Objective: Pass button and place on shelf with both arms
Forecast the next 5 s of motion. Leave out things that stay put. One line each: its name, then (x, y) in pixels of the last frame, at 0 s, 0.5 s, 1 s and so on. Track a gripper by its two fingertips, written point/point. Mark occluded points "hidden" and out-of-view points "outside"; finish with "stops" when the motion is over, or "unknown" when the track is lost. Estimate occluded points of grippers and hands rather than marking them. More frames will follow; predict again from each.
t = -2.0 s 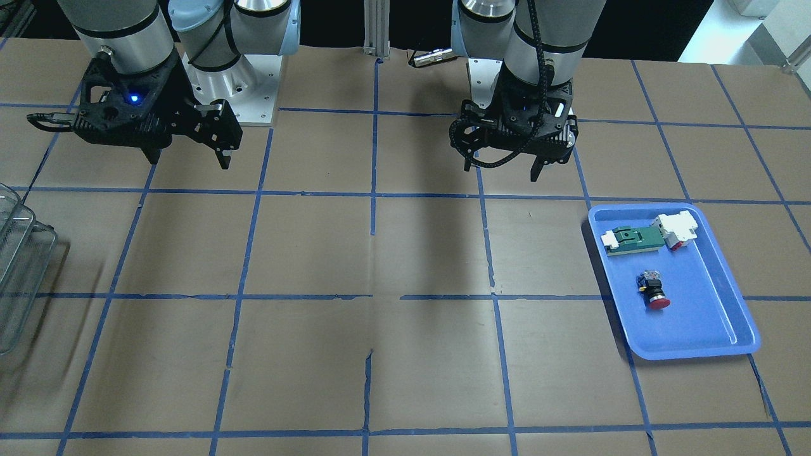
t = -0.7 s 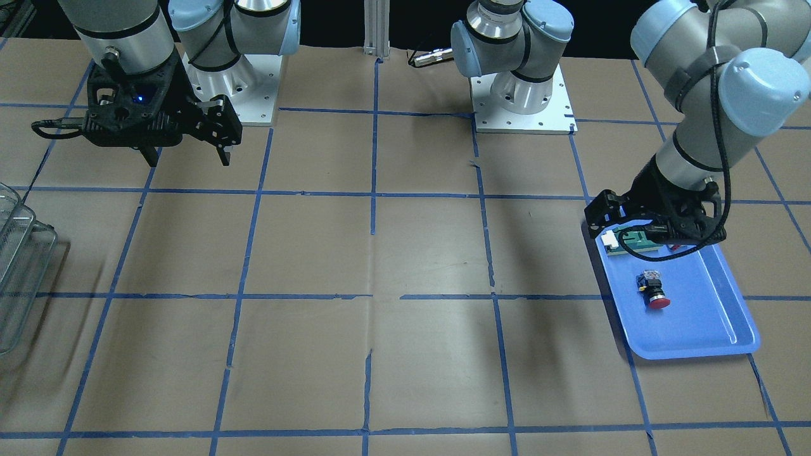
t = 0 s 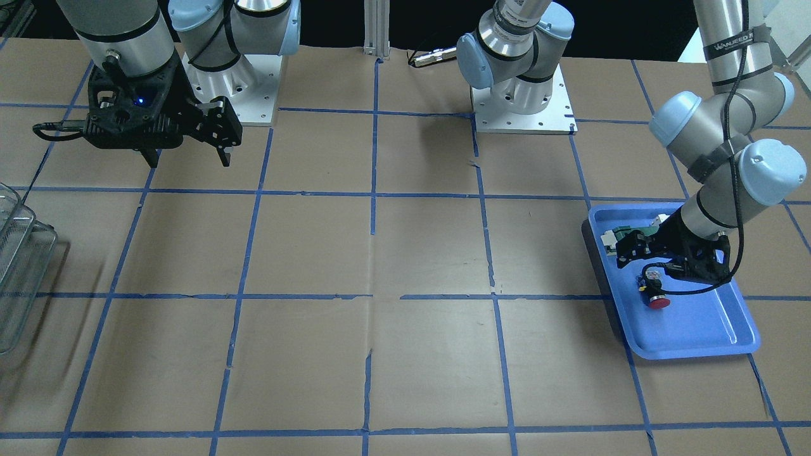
red-capped black push button: (654, 289) (654, 290) (655, 292) (616, 287) (525, 275) (433, 262) (346, 231) (283, 191) (249, 162) (215, 133) (205, 117)
robot's left gripper: (662, 272)/(619, 266) (668, 280)/(628, 274) (655, 283)/(636, 279) (665, 296)/(645, 288) (598, 303)/(583, 285) (464, 284)/(457, 261) (361, 247)/(359, 222) (292, 206)/(296, 183) (250, 176)/(257, 154) (233, 156)/(239, 133) (227, 145)/(234, 122)
robot's right gripper: (224, 163)/(159, 163) (224, 163)/(159, 164) (227, 164)/(163, 164) (228, 164)/(165, 164) (221, 166)/(157, 166) (217, 168)/(152, 169) (199, 148)/(132, 165) (168, 123)/(110, 162) (152, 102)/(111, 152) (168, 92)/(141, 145) (176, 85)/(158, 137)

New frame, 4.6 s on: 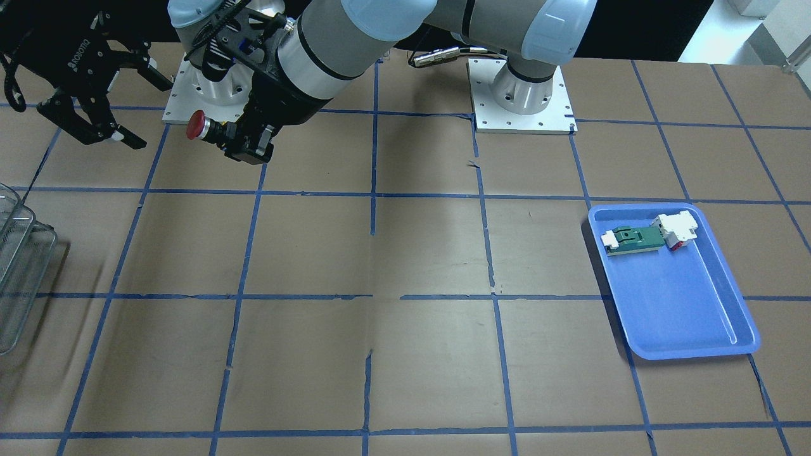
red-capped black push button: (210, 129) (205, 115) (199, 102) (194, 89) (194, 82) (195, 76) (195, 72) (197, 74) (198, 77) hidden hidden
robot's left gripper: (232, 154)/(238, 131) (227, 143)/(234, 120) (223, 136)/(230, 114) (217, 115)/(224, 92) (216, 106)/(223, 84) (216, 100)/(223, 79) (216, 96)/(224, 74) (218, 97)/(227, 69) (232, 108)/(244, 57) (344, 161)/(332, 109) (484, 189)/(446, 143)
robot's right gripper: (169, 91)/(144, 145) (177, 84)/(159, 136) (193, 74)/(175, 126) (204, 70)/(187, 124) (206, 65)/(188, 117) (209, 68)/(196, 104) (207, 73)/(198, 98) (206, 71)/(197, 95) (201, 74)/(193, 95) (114, 114)/(100, 135) outside

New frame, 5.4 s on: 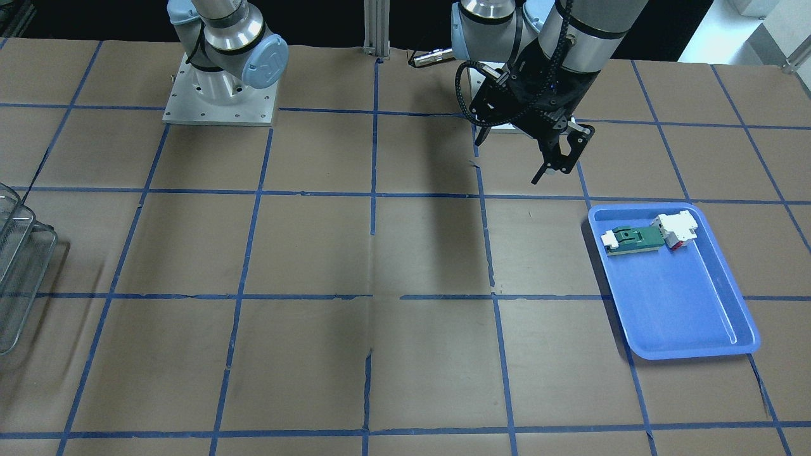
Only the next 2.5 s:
robot's left gripper: (531, 181)/(480, 146) (558, 174)/(498, 157) (568, 165)/(507, 159) stops
robot's right gripper: outside outside outside outside (145, 160)/(76, 189) (210, 171)/(143, 173)

